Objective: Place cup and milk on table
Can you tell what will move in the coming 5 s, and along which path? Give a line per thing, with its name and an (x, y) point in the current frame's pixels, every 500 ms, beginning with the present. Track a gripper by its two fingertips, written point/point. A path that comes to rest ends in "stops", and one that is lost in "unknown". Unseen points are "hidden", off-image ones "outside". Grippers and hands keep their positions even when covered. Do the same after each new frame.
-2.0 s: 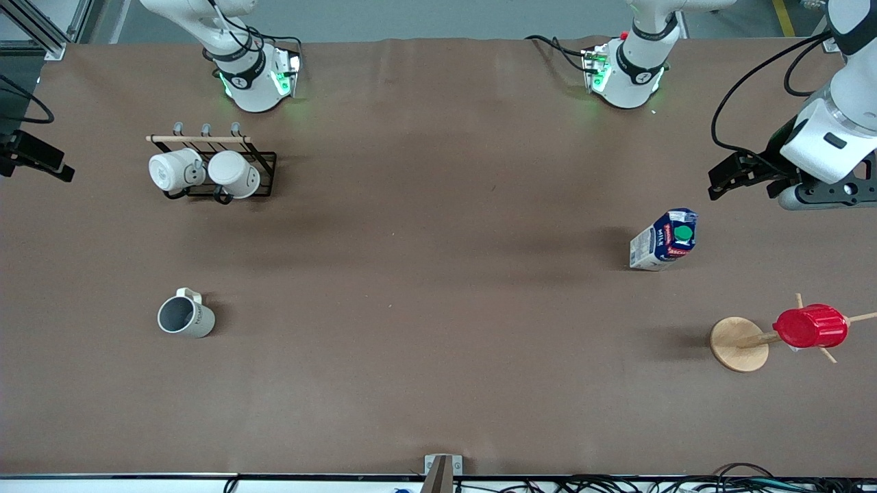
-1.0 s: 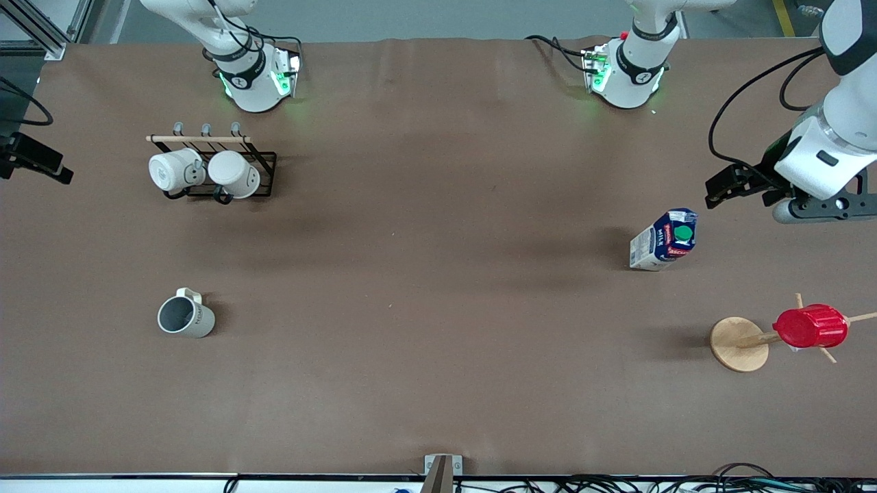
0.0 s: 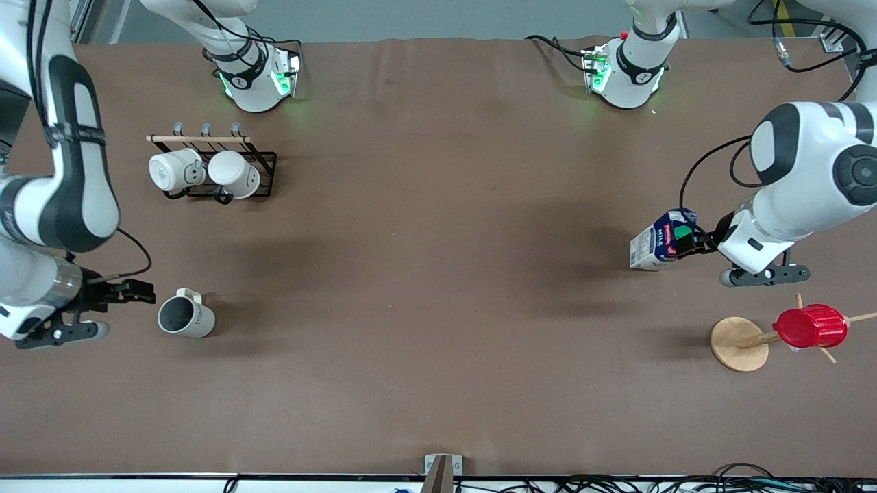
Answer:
grey mug: (185, 314) (185, 314) (185, 314) (191, 316) (206, 306) (289, 294) (375, 283) (401, 277) (411, 272) stops
blue and white milk carton: (663, 241) (663, 241) (663, 241) (663, 241) (662, 242) (664, 250) (667, 259) (660, 273) (616, 279) (573, 281) (526, 271)
robot's left gripper: (680, 254)/(722, 251) (668, 253)/(708, 250) (659, 243)/(697, 242) (657, 239)/(693, 239) (666, 240)/(681, 240) (667, 240)/(679, 240) (677, 253)/(686, 253) (674, 271)/(683, 271) (628, 276)/(637, 276) (587, 279)/(596, 279) (531, 264)/(539, 264)
robot's right gripper: (103, 305)/(148, 297) (126, 321)/(167, 312) (147, 326)/(182, 318) (171, 323)/(175, 323) (186, 313)/(187, 313) (285, 297)/(287, 297) (368, 284)/(370, 284) (385, 281)/(386, 281) (394, 274)/(396, 274) (383, 274)/(412, 274) (299, 283)/(342, 290)

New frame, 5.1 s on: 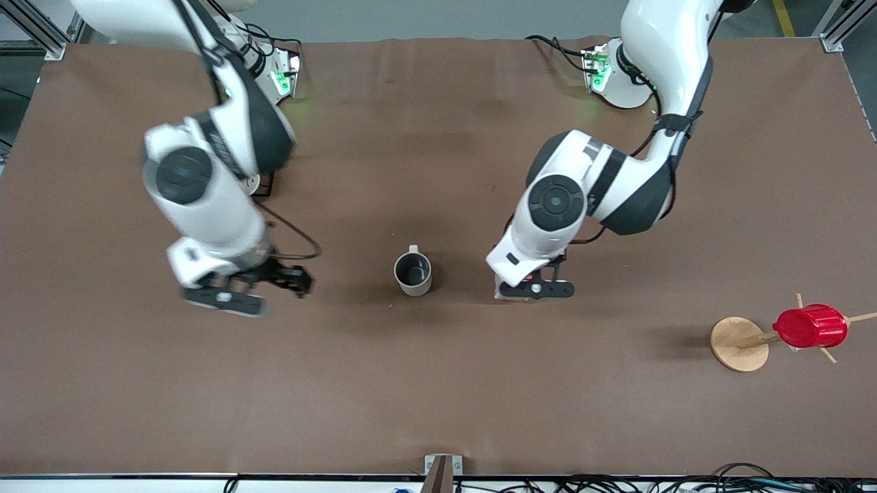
blue and white milk carton: (514, 267) (492, 259) (471, 252) (462, 259) stops
robot's left gripper: (518, 262)/(527, 262) (485, 245)/(493, 245) (479, 243)/(487, 243) (464, 256)/(473, 256) (463, 255)/(472, 255) (448, 252)/(479, 253) (477, 239)/(522, 237) (544, 238)/(590, 233) (608, 230)/(656, 226) (650, 224)/(701, 223) (675, 215)/(729, 212)
robot's right gripper: (253, 283)/(298, 293) (117, 255)/(170, 269) outside/(54, 207) outside/(50, 191) outside/(52, 191) outside/(55, 190) (0, 183)/(57, 189) stops

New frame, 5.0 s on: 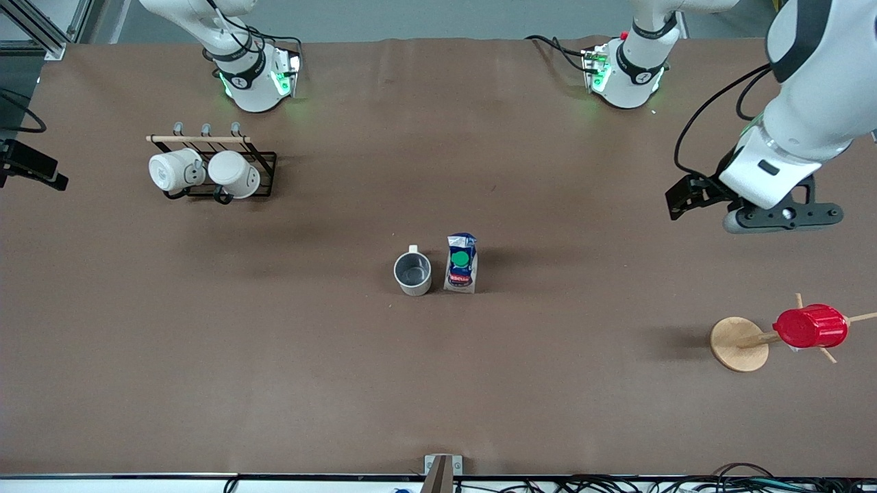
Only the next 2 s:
robot's left gripper: (674, 216)/(728, 213) (689, 212)/(743, 210) (702, 214)/(755, 212) (686, 206)/(739, 206) (681, 197)/(735, 198)

